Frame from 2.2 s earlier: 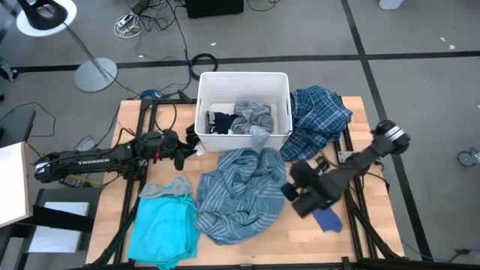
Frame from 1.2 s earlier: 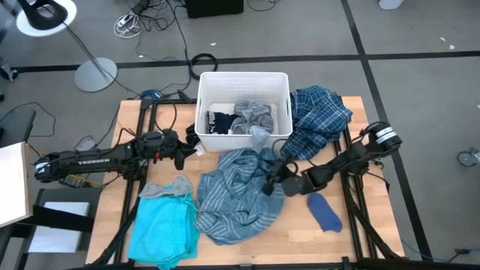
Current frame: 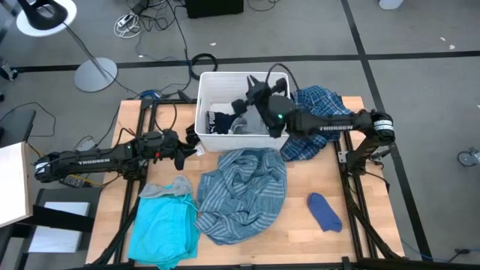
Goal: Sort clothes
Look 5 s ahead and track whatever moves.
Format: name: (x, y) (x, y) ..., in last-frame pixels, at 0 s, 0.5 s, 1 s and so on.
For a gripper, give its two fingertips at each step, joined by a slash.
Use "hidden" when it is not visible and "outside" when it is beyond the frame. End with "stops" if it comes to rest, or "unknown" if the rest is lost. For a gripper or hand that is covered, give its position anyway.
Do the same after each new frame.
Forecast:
blue sock: (324, 212) (324, 212) (324, 212) (324, 212) (323, 210) (307, 177) (277, 124) (256, 108) (251, 114) stops
robot's left gripper: (195, 147)/(197, 151) (195, 147)/(197, 151) (195, 147)/(197, 151) (195, 147)/(197, 151) (195, 147)/(197, 151) (195, 147)/(197, 150) (191, 136)/(194, 139) (190, 130)/(194, 133) (190, 133)/(194, 135) (197, 139)/(197, 139) (191, 136)/(191, 136)
robot's right gripper: (247, 78)/(249, 77) (252, 99)/(258, 94) (291, 153)/(296, 148) (307, 203)/(312, 200) (314, 196)/(315, 196) (306, 173)/(306, 173) (278, 117)/(278, 117) (258, 90)/(260, 88) (258, 90)/(264, 84) (267, 100)/(274, 93) (288, 126)/(295, 118)

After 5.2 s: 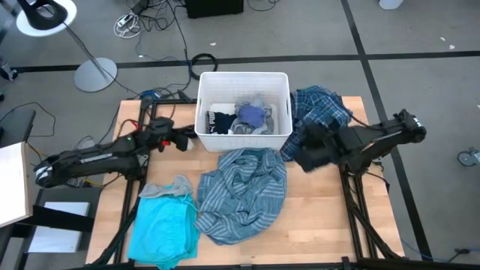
black sock: (190, 134) (183, 108) (219, 109) (220, 123) (220, 123) (221, 124) (221, 124) (221, 124) hidden hidden hidden
blue striped shirt: (241, 195) (241, 195) (241, 195) (241, 195) (233, 195) (226, 194) (216, 187) (216, 164) (217, 120) (225, 87) (240, 107)
robot's left gripper: (184, 130)/(184, 130) (176, 103)/(176, 103) (206, 91)/(207, 93) (219, 93)/(224, 102) (211, 110)/(214, 122) (201, 121)/(203, 134) (197, 125)/(199, 137) (191, 132)/(197, 142) (195, 144)/(199, 151) stops
robot's right gripper: (298, 136)/(305, 129) (290, 181)/(295, 173) (279, 203)/(282, 196) (276, 209)/(279, 197) (273, 213)/(275, 197) (241, 206)/(241, 191) (228, 179)/(228, 178) (225, 146)/(225, 145) (220, 77)/(220, 76) (243, 44)/(244, 43) (235, 87)/(236, 86)

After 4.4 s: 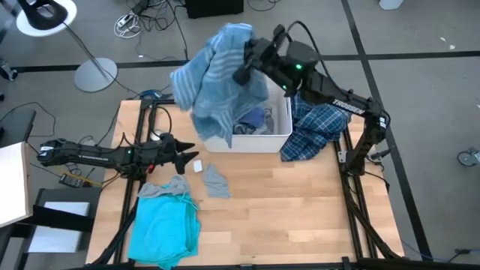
blue striped shirt: (221, 82) (237, 103) (240, 110) stops
grey sock with white tag: (215, 182) (215, 182) (215, 182) (215, 182) (215, 182) (215, 182) (215, 182) (223, 154) (234, 118) (258, 116) (273, 124)
robot's right gripper: (237, 37)/(237, 37) (235, 78)/(235, 78) (239, 114)/(243, 110) (243, 110)/(250, 102) (258, 132)/(262, 122) (242, 176)/(245, 166) (217, 190)/(218, 180) (213, 183)/(213, 182) (220, 125)/(220, 125) (262, 96)/(264, 94) (266, 108)/(274, 101)

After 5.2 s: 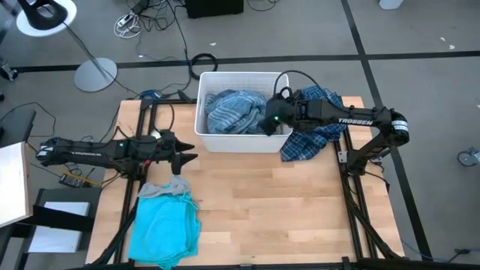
light grey sock: (166, 187) (166, 187) (166, 187) (166, 187) (179, 173) (207, 139) (218, 86) (222, 95) (220, 99) stops
robot's left gripper: (195, 147)/(198, 156) (176, 164)/(182, 173) (166, 180)/(172, 190) (161, 184)/(167, 193) (185, 190)/(185, 190) (208, 145)/(208, 145) (210, 72)/(210, 72) (215, 87)/(219, 89) (195, 109)/(198, 114) (186, 144)/(187, 148) (189, 151)/(190, 156)
robot's right gripper: (268, 112)/(277, 105) (268, 125)/(275, 116) (271, 131)/(278, 123) (269, 144)/(276, 135) (272, 153)/(280, 145) (264, 160)/(271, 153) (260, 161)/(267, 153) (260, 162)/(266, 154) (248, 184)/(250, 174) (233, 189)/(234, 179) (205, 200)/(204, 190)

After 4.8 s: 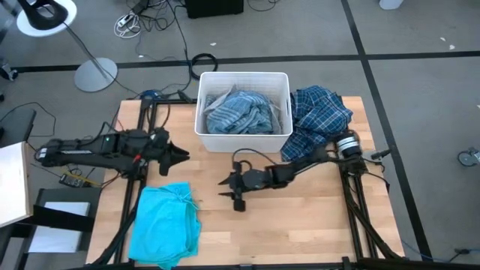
turquoise shorts: (164, 226) (165, 225) (165, 224) (181, 209) (202, 191) (221, 174) (235, 162) (234, 169) (234, 172) (231, 173) (231, 165)
robot's left gripper: (189, 153)/(189, 158) (190, 150)/(190, 154) (190, 149)/(190, 153) (188, 155)/(188, 160) (189, 163)/(190, 167) (197, 162)/(197, 167) stops
robot's right gripper: (219, 195)/(219, 186) (191, 205)/(189, 196) (178, 198)/(177, 194) (207, 179)/(207, 179) (221, 164)/(221, 164) (222, 104)/(222, 104) (239, 60)/(239, 60) (260, 101)/(263, 97) (272, 146)/(274, 138) (258, 166)/(260, 158) (226, 149)/(226, 148)

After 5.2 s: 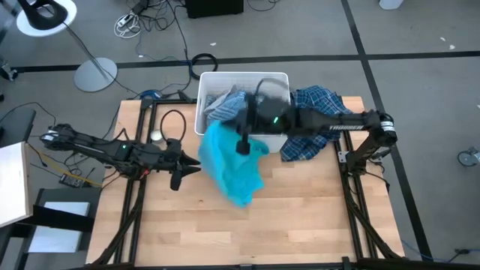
blue striped shirt: (239, 113) (239, 113) (239, 113) (244, 114) (247, 115) (248, 115) (248, 115) (249, 115) (250, 115) stops
grey sock with white tag: hidden hidden (274, 119) (278, 119) (282, 119) (283, 119) (283, 119) (283, 119) (284, 119) (286, 119) (289, 119)
light grey sock: (220, 100) hidden hidden (223, 101) (225, 101) (226, 101) (226, 101) (227, 101) (228, 101) stops
turquoise shorts: (232, 160) (230, 143) (228, 126) (231, 126) (235, 123) (238, 120) (239, 120) (240, 119) (241, 118) (243, 117) (250, 113)
white plastic basket: (244, 112) (244, 112) (244, 112) (248, 112) (251, 112) (252, 112) (252, 112) (253, 112) (254, 111) (255, 111) (258, 111)
robot's left gripper: (200, 163)/(201, 169) (204, 159)/(206, 164) (206, 151)/(209, 156) (206, 155)/(209, 161) stops
robot's right gripper: (221, 123)/(221, 123) (250, 22)/(250, 22) (232, 99)/(232, 99) (238, 122)/(238, 122) (247, 100)/(247, 100) (240, 97)/(243, 93) (230, 119)/(234, 116) (238, 120)/(242, 118) (236, 97)/(239, 94) (226, 123)/(228, 120) (239, 127)/(242, 125)

